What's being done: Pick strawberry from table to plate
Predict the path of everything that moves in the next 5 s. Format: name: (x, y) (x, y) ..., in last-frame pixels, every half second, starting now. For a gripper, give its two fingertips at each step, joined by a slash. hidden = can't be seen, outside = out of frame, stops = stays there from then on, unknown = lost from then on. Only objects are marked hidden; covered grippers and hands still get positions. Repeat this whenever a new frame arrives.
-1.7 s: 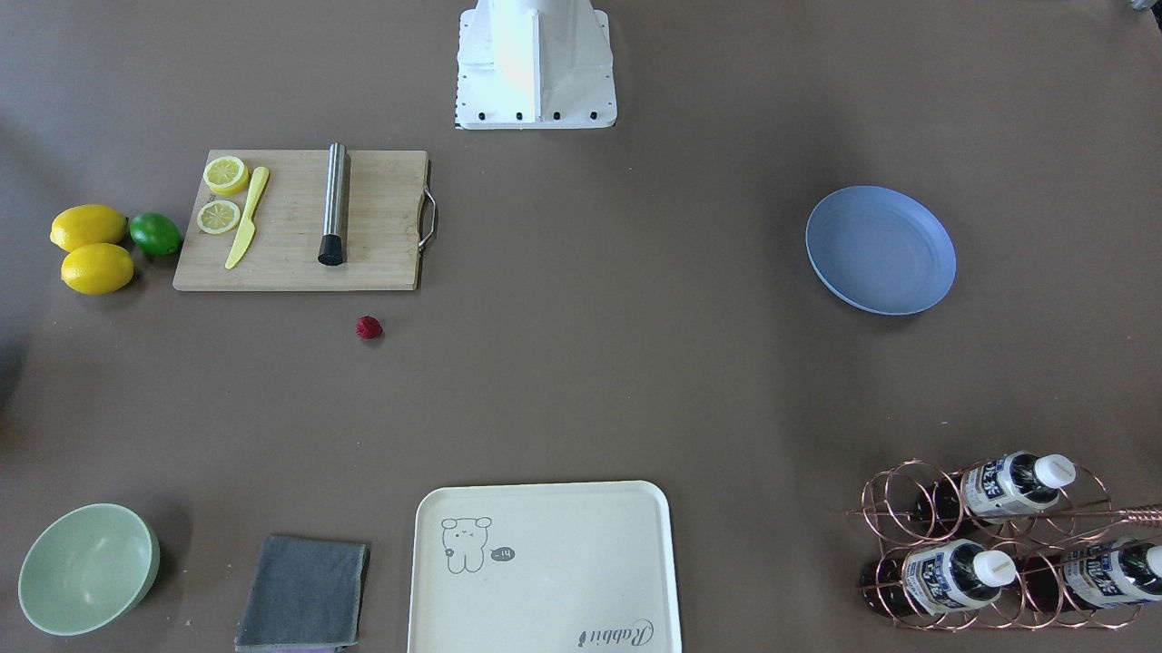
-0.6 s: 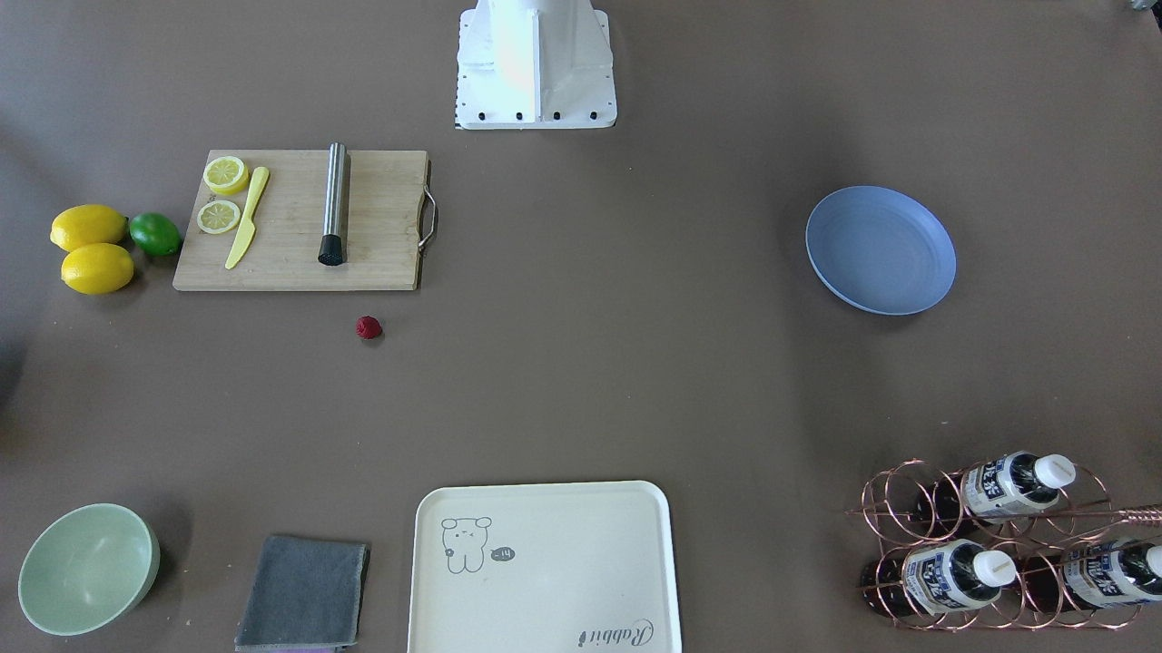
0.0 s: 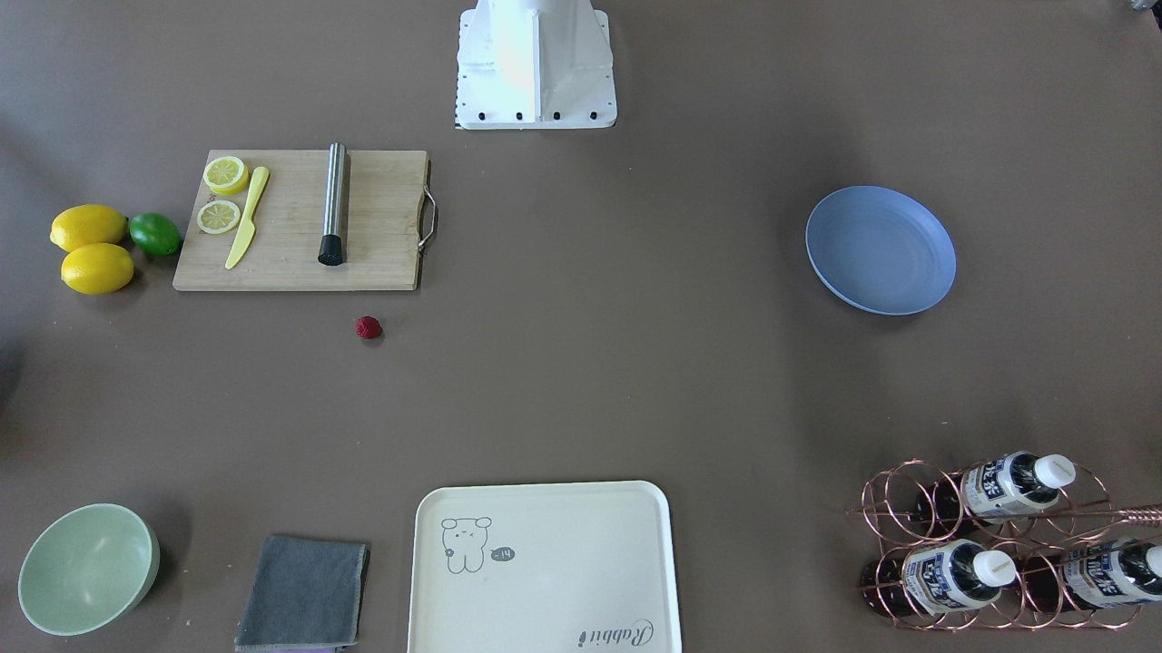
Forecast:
blue plate: (881, 250) (881, 250) (881, 250) (881, 250) (881, 250) (881, 250) (880, 252) (879, 255) (879, 258) (787, 269) (694, 280)
robot's left gripper: outside outside outside/(1159, 228) outside/(1156, 228) outside/(1156, 234) (1101, 262)/(1039, 252) (1000, 277)/(947, 264) (978, 284)/(940, 273) (946, 273)/(942, 272) (914, 266)/(911, 265) (786, 269)/(784, 269)
robot's right gripper: outside outside outside outside outside outside outside outside outside outside (25, 249)/outside

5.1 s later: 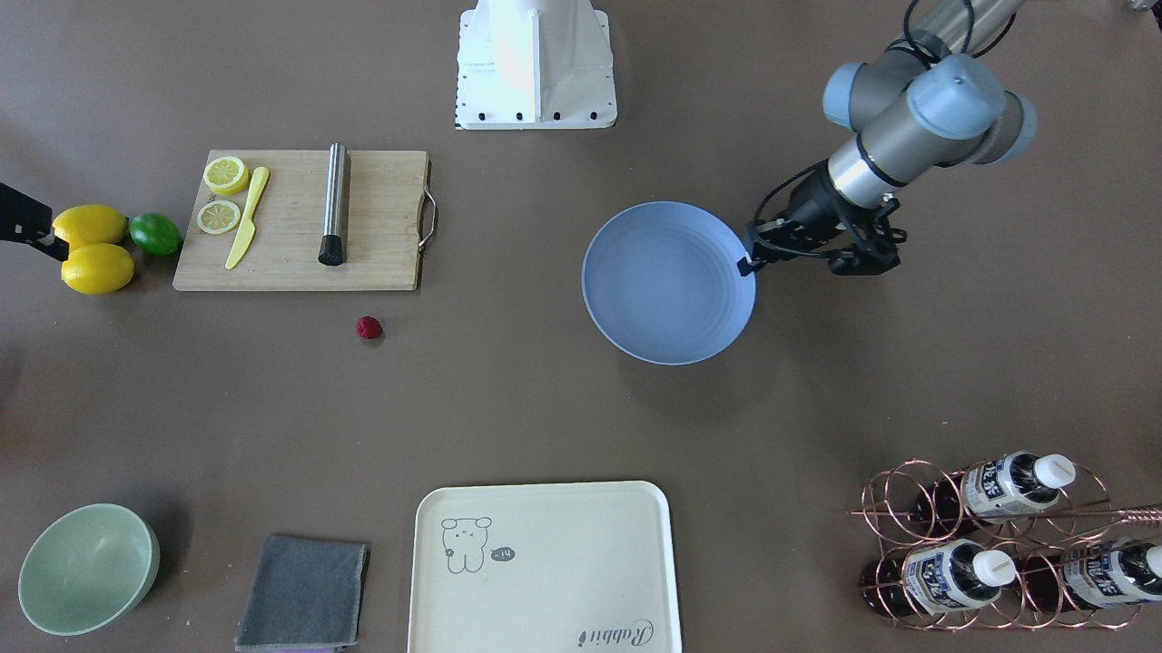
blue plate: (668, 283) (617, 273) (566, 263) (537, 258) stops
red strawberry: (369, 328) (369, 328) (369, 328) (369, 328) (376, 324) (404, 308) (443, 291) (490, 273) (537, 256) stops
robot's left gripper: (740, 273)/(737, 273) (629, 257)/(626, 257) (609, 248)/(607, 248) (608, 246)/(604, 247) (616, 244)/(594, 245) (624, 238)/(585, 240) (682, 263)/(642, 264) (768, 288)/(726, 287) (779, 290)/(736, 289) (778, 290)/(735, 289) (812, 298)/(769, 298)
robot's right gripper: (65, 254)/outside (218, 273)/(144, 289) (371, 293)/(307, 304) (390, 313)/(331, 321) (388, 324)/(338, 331) (404, 320)/(381, 324) (490, 265)/(468, 269) (547, 253)/(526, 257) (551, 257)/(530, 260) (557, 254)/(501, 261) (436, 264)/(367, 273)

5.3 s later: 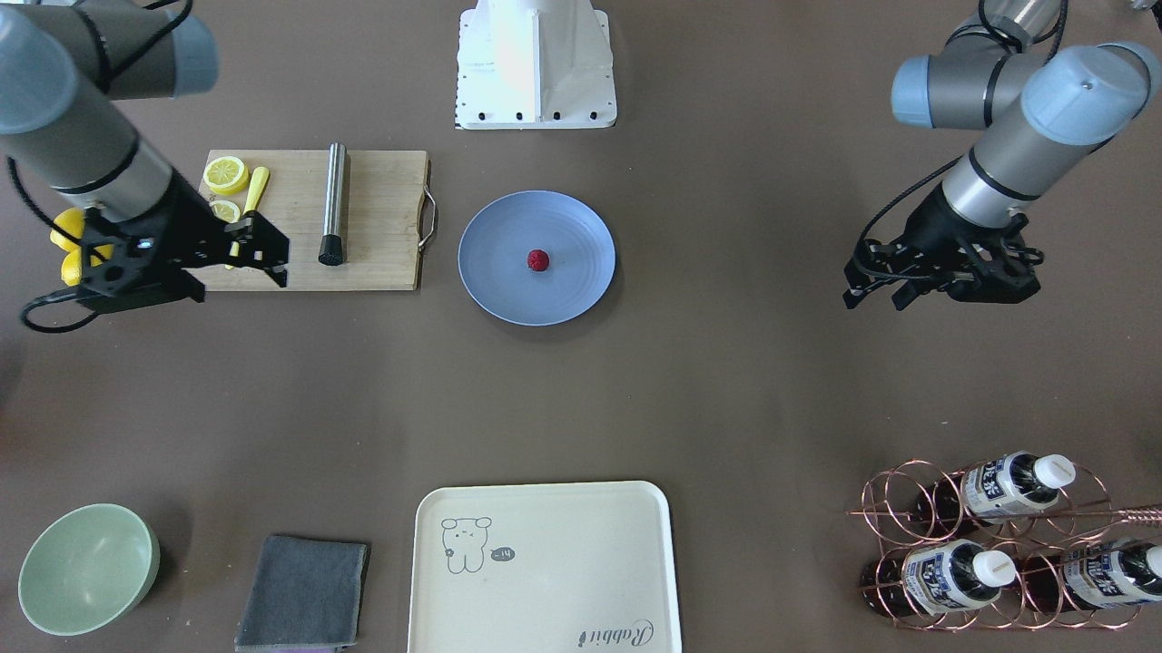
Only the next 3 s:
robot's left gripper: (890, 306)/(844, 305) (1112, 285)/(1058, 279) outside/(1132, 245) outside/(1157, 231) stops
robot's right gripper: (292, 281)/(216, 295) (24, 292)/outside outside outside outside outside outside

